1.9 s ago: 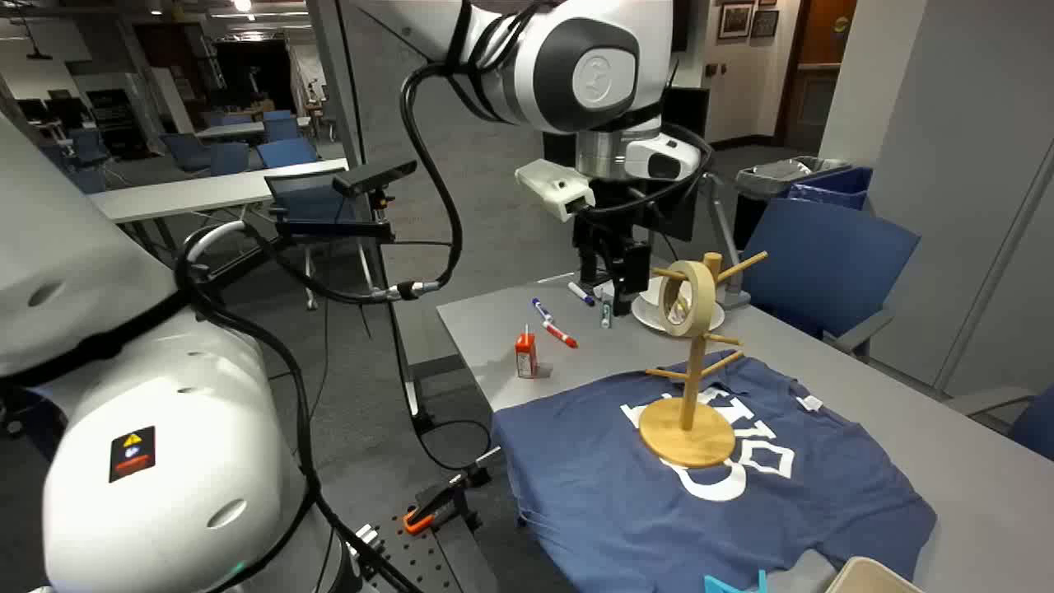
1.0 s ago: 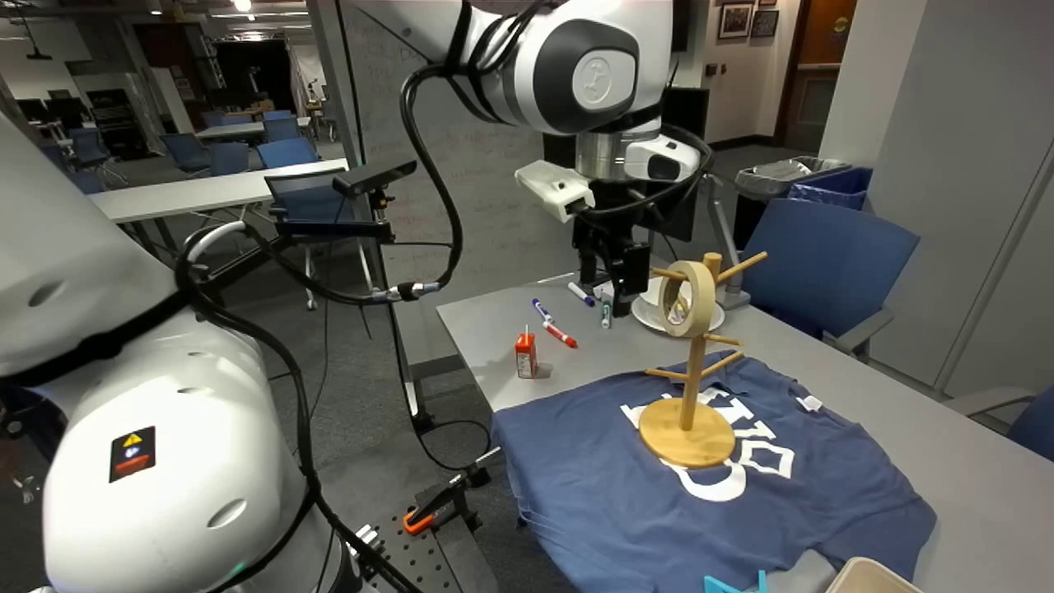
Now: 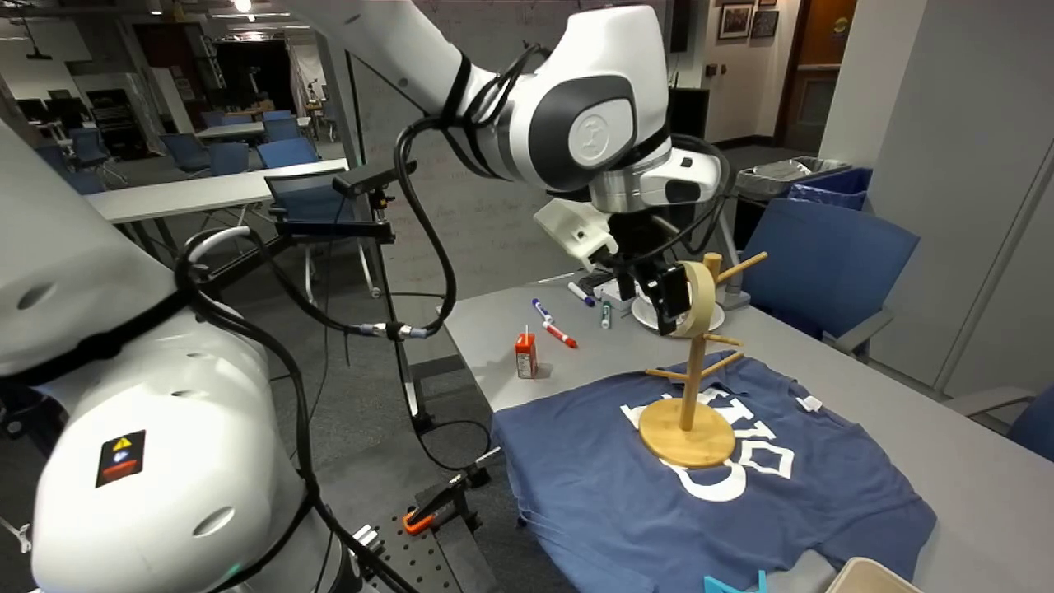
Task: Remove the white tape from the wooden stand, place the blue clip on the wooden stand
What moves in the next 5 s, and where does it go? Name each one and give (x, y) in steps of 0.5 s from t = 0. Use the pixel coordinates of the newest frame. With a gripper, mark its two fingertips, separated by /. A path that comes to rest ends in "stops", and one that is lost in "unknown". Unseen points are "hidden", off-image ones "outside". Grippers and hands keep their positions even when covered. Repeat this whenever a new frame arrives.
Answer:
white masking tape roll: (687, 298) (687, 298) (687, 298) (687, 298) (687, 298) (687, 298) (677, 292) (652, 279) (623, 292) (611, 341) (660, 402)
gripper: (667, 330)/(630, 298) (698, 330)/(658, 297) (700, 335)/(660, 301) (726, 345)/(684, 309) (720, 339)/(687, 312) (704, 326)/(694, 317) (696, 318)/(686, 309) (673, 297)/(663, 289) (653, 303)/(642, 296) (623, 349)/(612, 341) (682, 426)/(670, 417)

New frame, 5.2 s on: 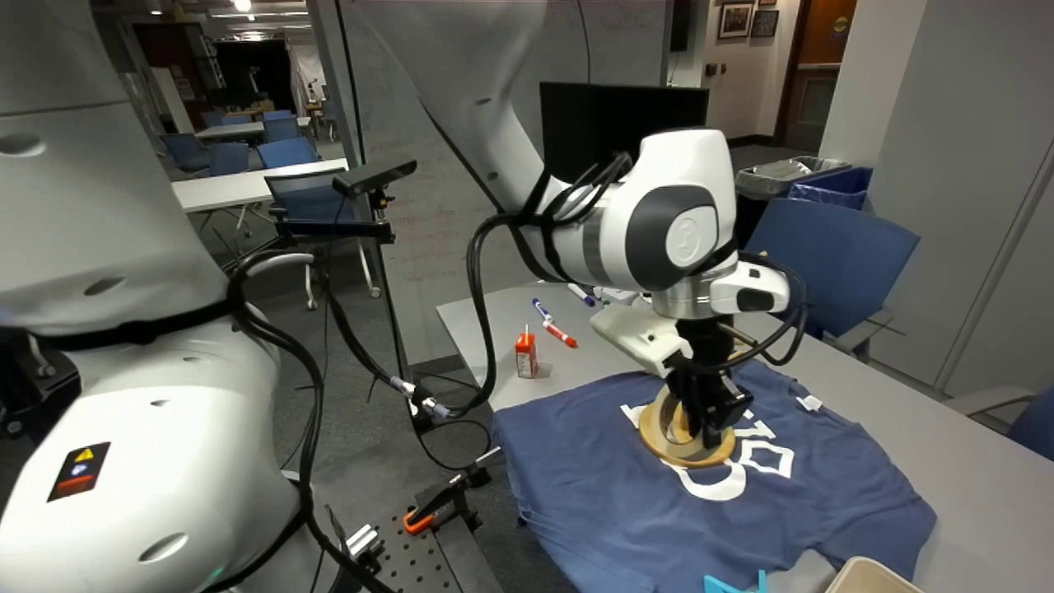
white masking tape roll: (690, 425) (727, 460) (731, 484) (741, 527) stops
gripper: (712, 443)/(699, 434) (755, 483)/(742, 473) (757, 508)/(743, 497) (771, 511)/(727, 480) (771, 513)/(709, 480) (763, 533)/(686, 501) (761, 537)/(682, 505) (775, 568)/(694, 533) (790, 590)/(712, 556) (798, 591)/(722, 561) outside/(730, 576)

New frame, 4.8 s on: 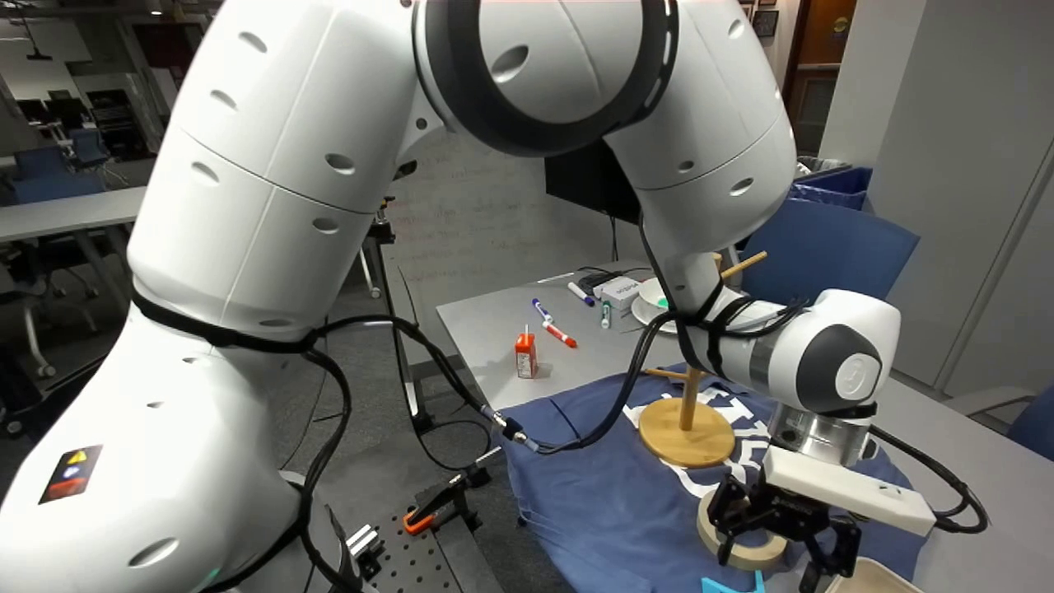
gripper: outside/(726, 565) outside/(729, 584) outside/(721, 586) outside/(720, 582) outside/(720, 582) (812, 585)/(738, 579) outside outside outside outside outside

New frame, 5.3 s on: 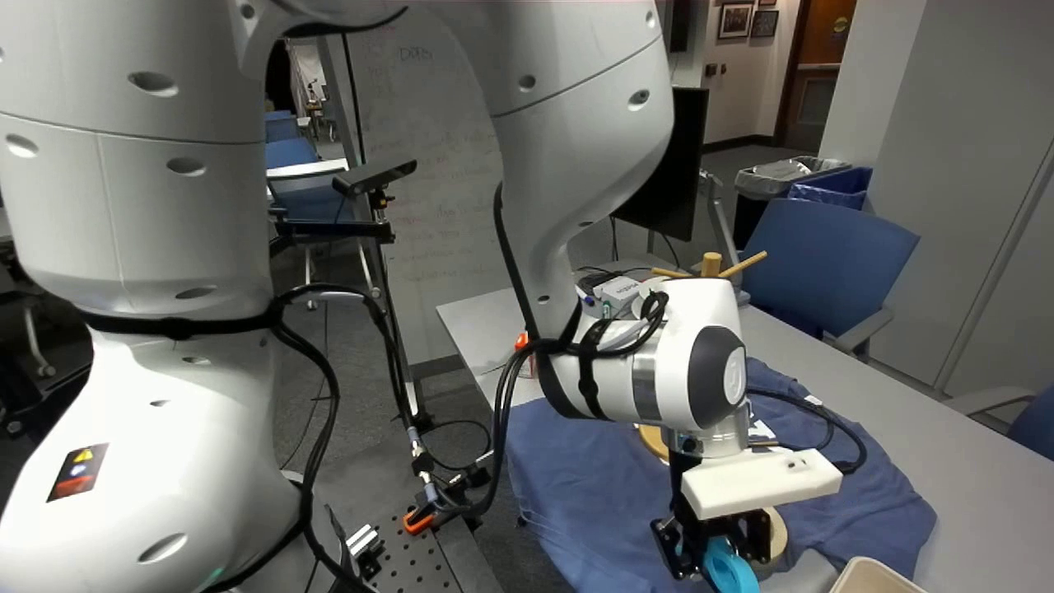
blue clip: (726, 565) (698, 489) (677, 437) (662, 396) (650, 366) (642, 351) (638, 343) (616, 309) (626, 296) (620, 296) (613, 296)
gripper: outside (692, 512)/(690, 514) (677, 462)/(675, 464) (665, 418)/(663, 420) (654, 385)/(652, 387) (645, 375)/(644, 377) (643, 369)/(642, 371) (625, 332)/(623, 334) (636, 319)/(634, 320) (629, 319)/(628, 321) (622, 319)/(621, 321)

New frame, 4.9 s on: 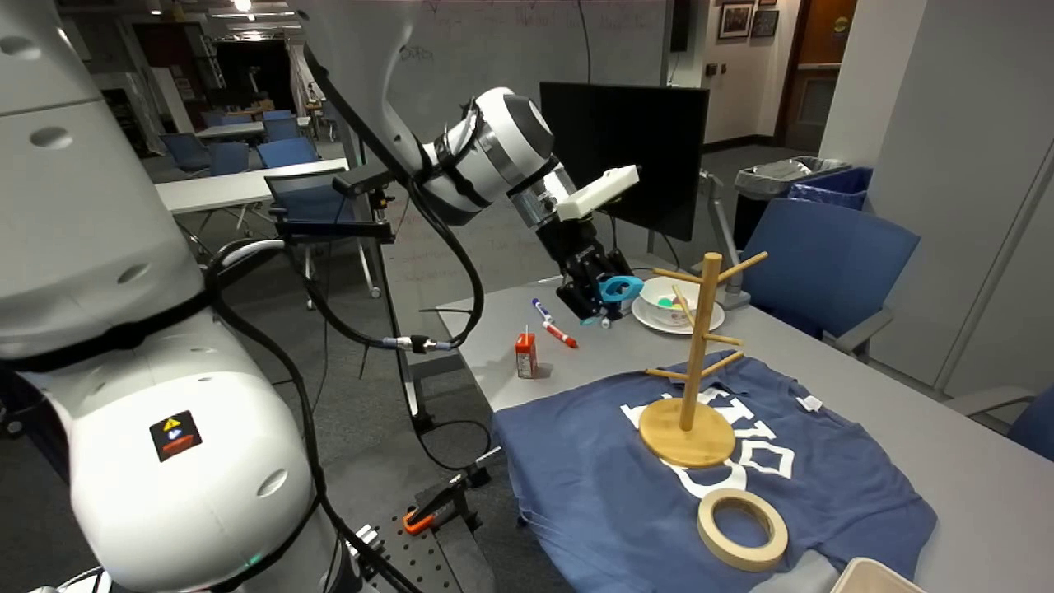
blue clip: (613, 296) (613, 296) (619, 284) (626, 271) (624, 279) (619, 291) (619, 282) stops
gripper: (622, 319)/(621, 321) (622, 319)/(621, 321) (625, 317)/(624, 318) (638, 290)/(637, 292) (630, 310)/(629, 311) (629, 314)/(627, 315) (628, 306)/(626, 306) stops

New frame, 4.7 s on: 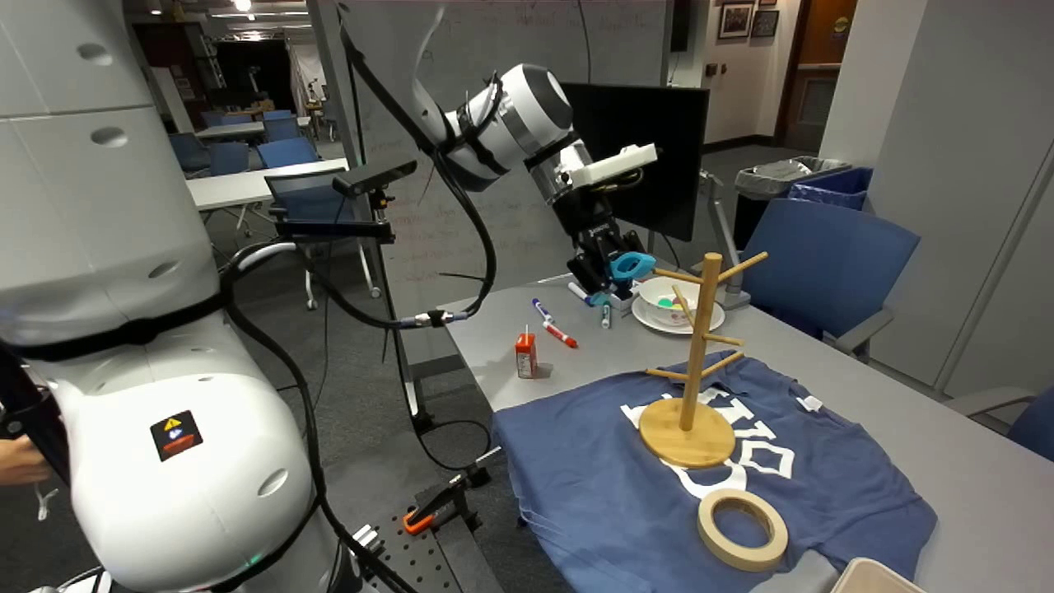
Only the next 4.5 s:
blue clip: (621, 275) (621, 275) (621, 275) (627, 279) (633, 283) (639, 289) (646, 290) (675, 302) (683, 305) (683, 305)
gripper: (634, 299)/(632, 300) (632, 299)/(630, 300) (632, 299)/(630, 300) (635, 307)/(633, 308) (644, 302)/(642, 303) (649, 314)/(648, 315) (659, 310)/(648, 316) (666, 304)/(635, 320) (663, 291)/(628, 311) (645, 259)/(607, 280)

